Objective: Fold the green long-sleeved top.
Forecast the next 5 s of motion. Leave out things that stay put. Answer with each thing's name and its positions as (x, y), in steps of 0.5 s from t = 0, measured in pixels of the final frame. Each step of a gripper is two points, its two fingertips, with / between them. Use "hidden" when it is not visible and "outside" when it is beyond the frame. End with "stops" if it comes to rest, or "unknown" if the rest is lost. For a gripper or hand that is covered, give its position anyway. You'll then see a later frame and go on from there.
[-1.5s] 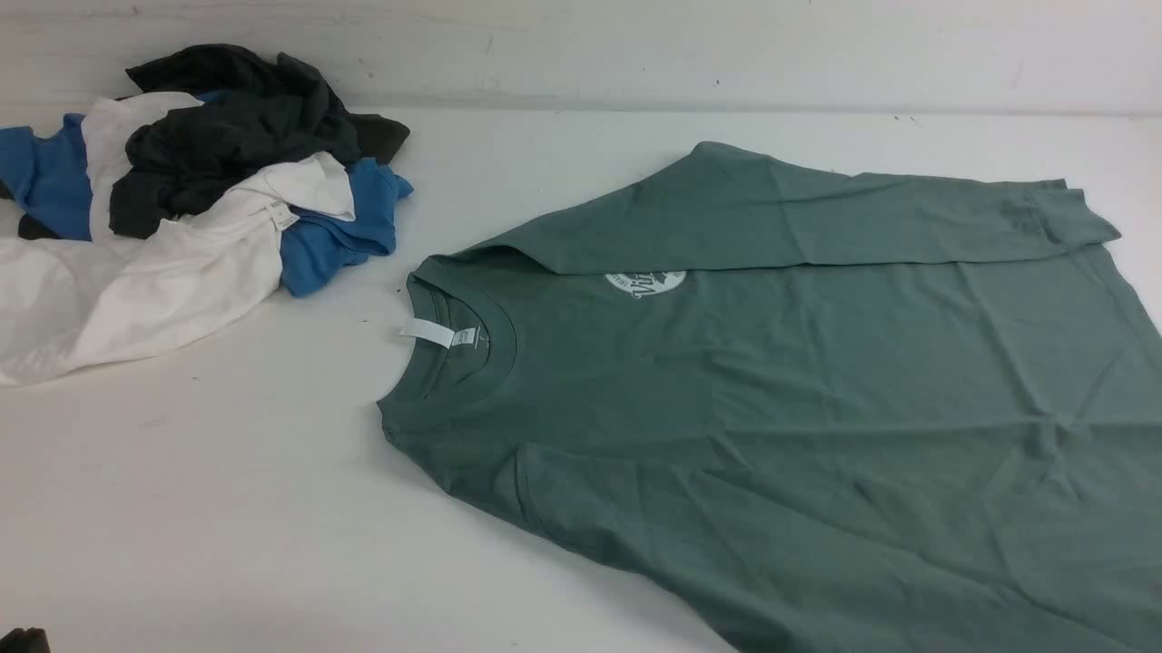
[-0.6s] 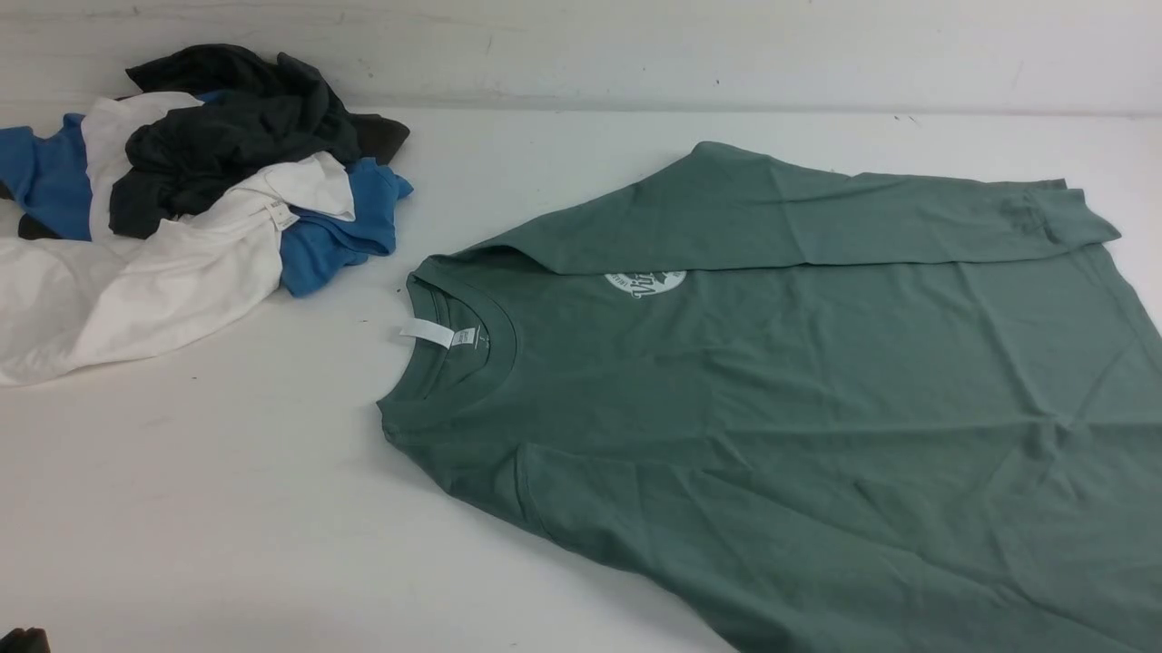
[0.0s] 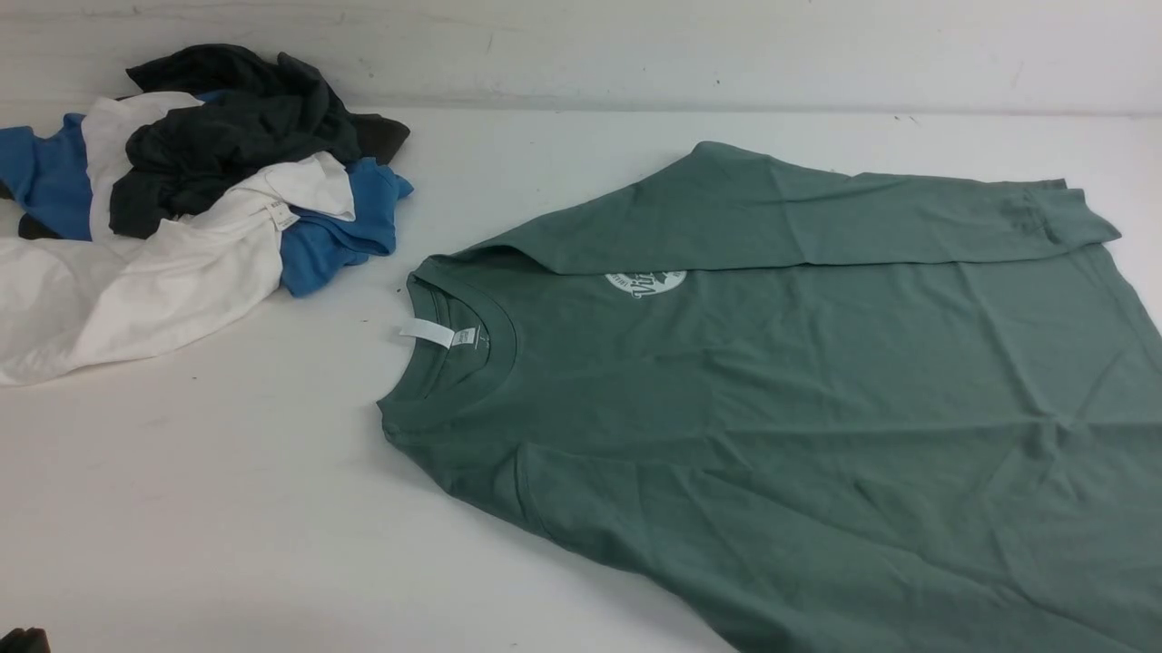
green long-sleeved top: (842, 410) (842, 410) (842, 410) (842, 410) (842, 410) (842, 410) (842, 410) (843, 409) (844, 404) (841, 368) (832, 375)
robot's right gripper: outside outside outside outside outside outside outside outside outside outside (1084, 261)/(1137, 254)

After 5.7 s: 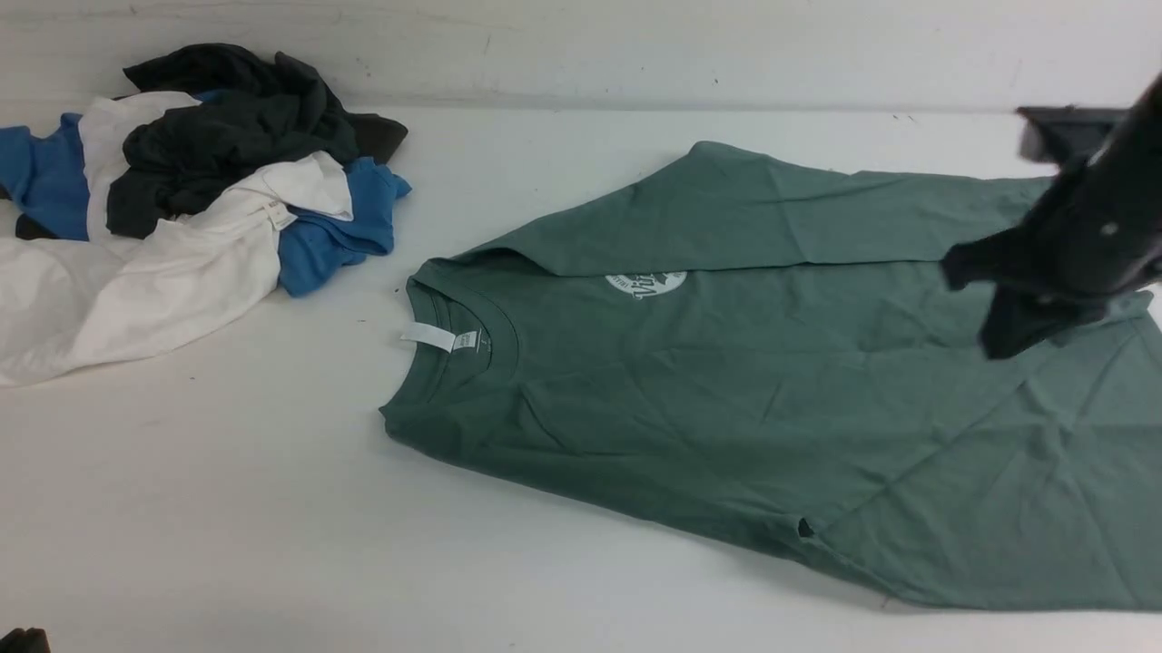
green long-sleeved top: (832, 375) (832, 375) (832, 375) (832, 375) (832, 375) (832, 375) (832, 375) (818, 384) (748, 424) (679, 464) (669, 469)
robot's left gripper: (35, 651)/(35, 651) (35, 651)/(35, 651) (73, 634)/(73, 634) outside (244, 528)/(244, 528) (370, 443)/(381, 441) (397, 448)/(467, 426) (438, 452)/(475, 440) (308, 520)/(317, 521) (205, 556)/(221, 561) (188, 484)/(240, 501)
robot's right gripper: (991, 347)/(991, 347) (820, 446)/(821, 446) (999, 553)/(1001, 552) outside (1089, 630)/(1091, 629) (1092, 619)/(1095, 617) (1076, 596)/(1078, 595) (1065, 585)/(1068, 584) (1152, 637)/(1155, 636) outside (1065, 303)/(1129, 293)

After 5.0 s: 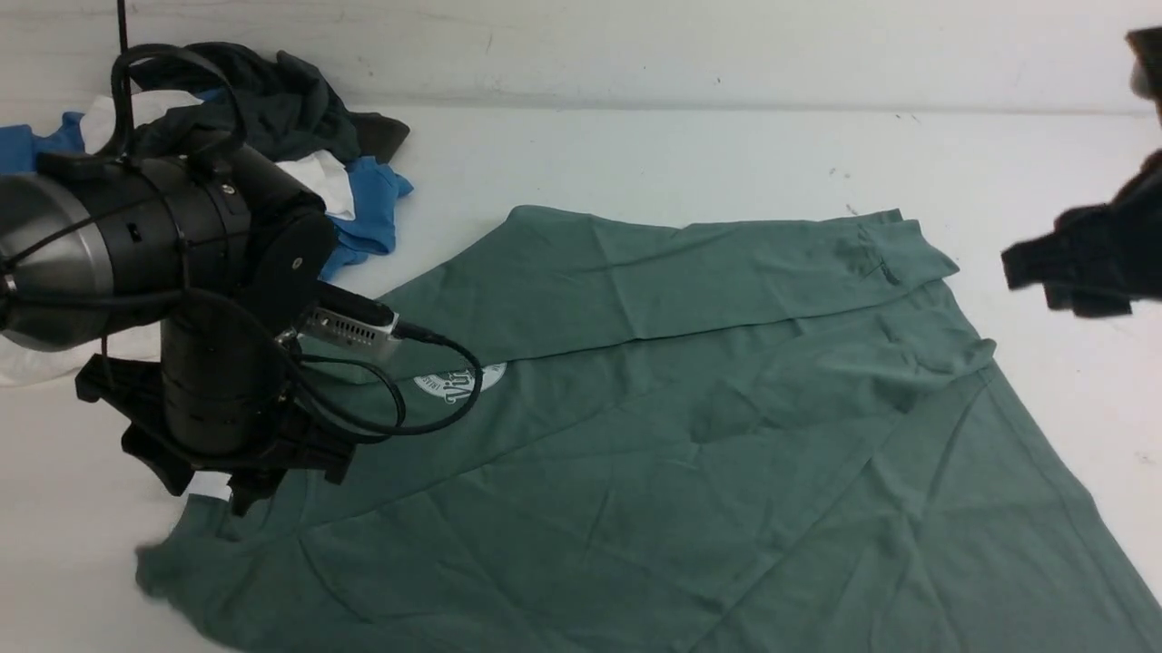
robot's left gripper: (189, 479)/(241, 497) (211, 436)/(263, 452) (220, 443)/(272, 458) (220, 443)/(272, 458) (218, 443)/(271, 456) (268, 367)/(271, 367) (307, 380)/(307, 380) (223, 567)/(225, 568) outside outside outside
robot's right gripper: (1062, 289)/(1126, 279) (947, 246)/(987, 246) (925, 253)/(959, 247) (936, 262)/(937, 262) (987, 96)/(987, 96) (1097, 276)/(1098, 276) (1089, 490)/(1117, 491) (1101, 501)/outside (1125, 596)/outside (1098, 576)/outside outside

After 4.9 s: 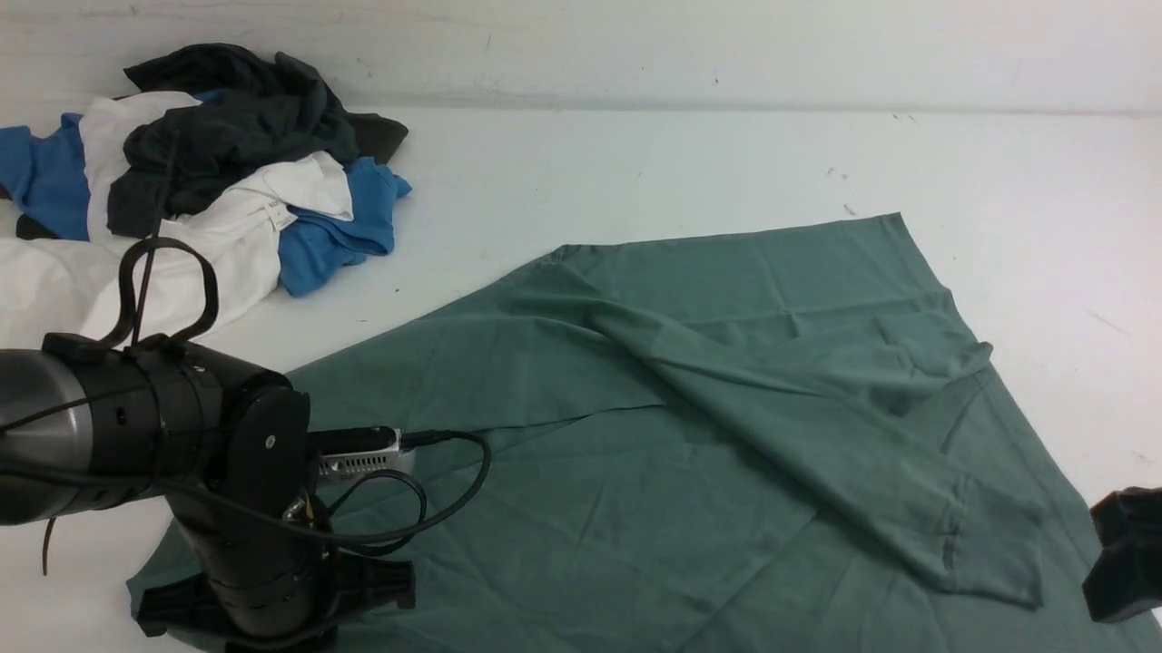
green long-sleeved top: (659, 479) (628, 493) (628, 493) (639, 506) (671, 539) (674, 509) (675, 473) (683, 464) (683, 464) (683, 464) (664, 431)
robot's left gripper: outside outside outside outside outside (240, 621)/(243, 622) (275, 453)/(278, 453) (287, 433)/(289, 433) (452, 401)/(465, 402) (573, 398)/(613, 412) (572, 348)/(575, 349)
robot's right gripper: (1103, 601)/outside outside outside outside outside outside (1077, 277)/(1081, 278) (975, 270)/(978, 271) (969, 283)/(971, 283) (969, 287)/(973, 287) (975, 247)/(978, 247)

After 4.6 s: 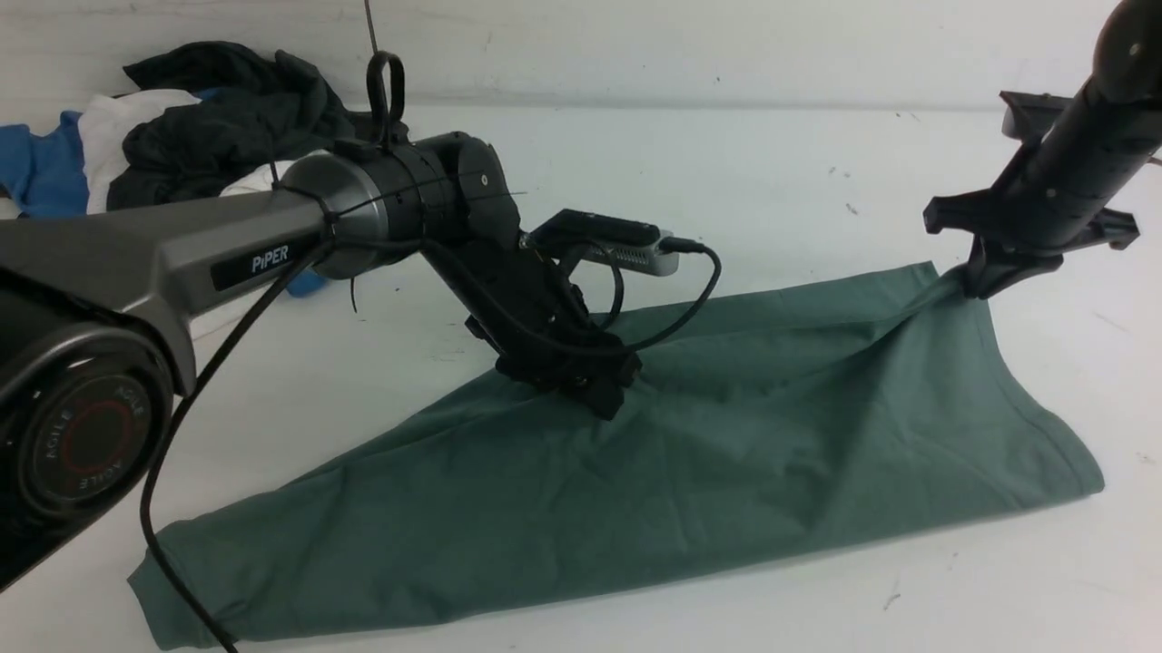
green long-sleeved top: (683, 464) (659, 423) (642, 409) (632, 413) (633, 408) (635, 403) (635, 401) (638, 400) (733, 395) (803, 366) (685, 377)
robot's left gripper: (583, 399)/(618, 412) (559, 322)/(561, 323) (519, 330)/(541, 335) (427, 230)/(474, 232) (435, 264)/(480, 265) (436, 266)/(481, 267) (435, 267)/(480, 268) (435, 260)/(480, 262) (408, 260)/(412, 260) (336, 178)/(336, 178) (322, 164)/(322, 164)
robot's right gripper: (970, 289)/(973, 289) (971, 226)/(974, 227) (914, 247)/(944, 250) (919, 239)/(986, 244) (907, 309)/(923, 311) (913, 240)/(927, 240) (910, 249)/(982, 255) (898, 310)/(951, 317) (1042, 347)/(1048, 347) (1090, 182)/(1097, 183) (630, 221)/(636, 223)

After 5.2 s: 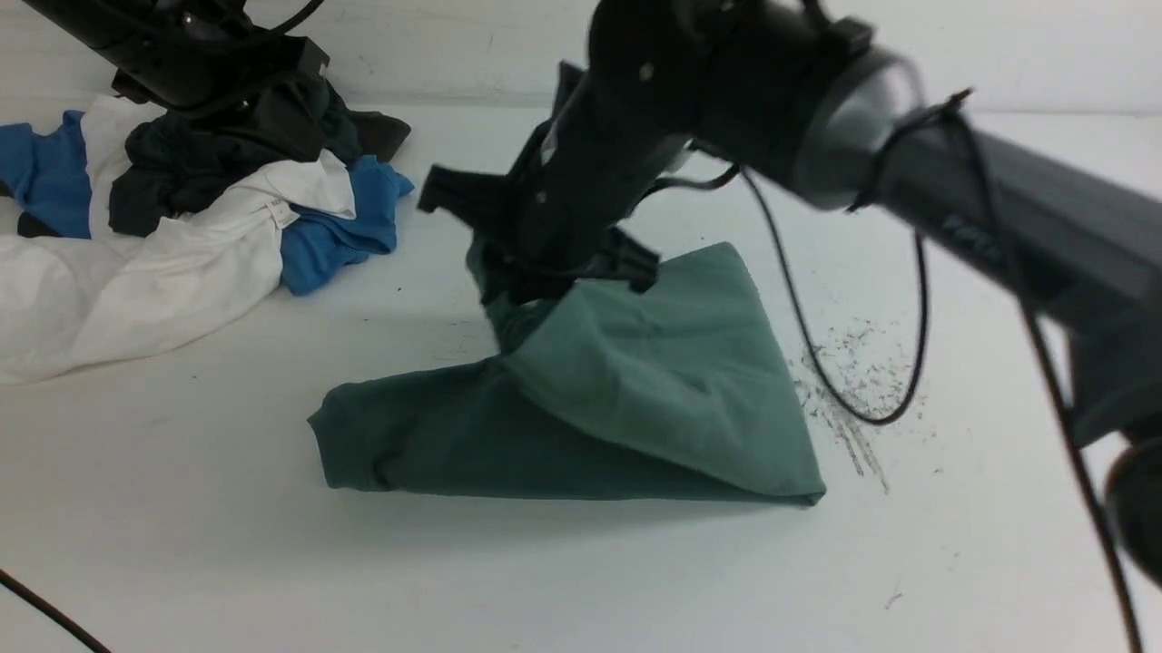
green long-sleeved top: (603, 395) (570, 412) stops
robot's left gripper: (314, 150)/(314, 150) (304, 154)/(304, 154) (341, 338)/(341, 338) (418, 439)/(418, 439) (292, 381)/(293, 381) (336, 372)/(337, 372) (336, 373)/(336, 373) (338, 372)/(339, 372) (335, 370)/(336, 370) (263, 299)/(264, 299) (169, 381)/(170, 381)
robot's right gripper: (485, 288)/(492, 291) (405, 307)/(466, 320) (640, 196)/(641, 196) (873, 269)/(874, 269) outside outside outside outside outside outside outside

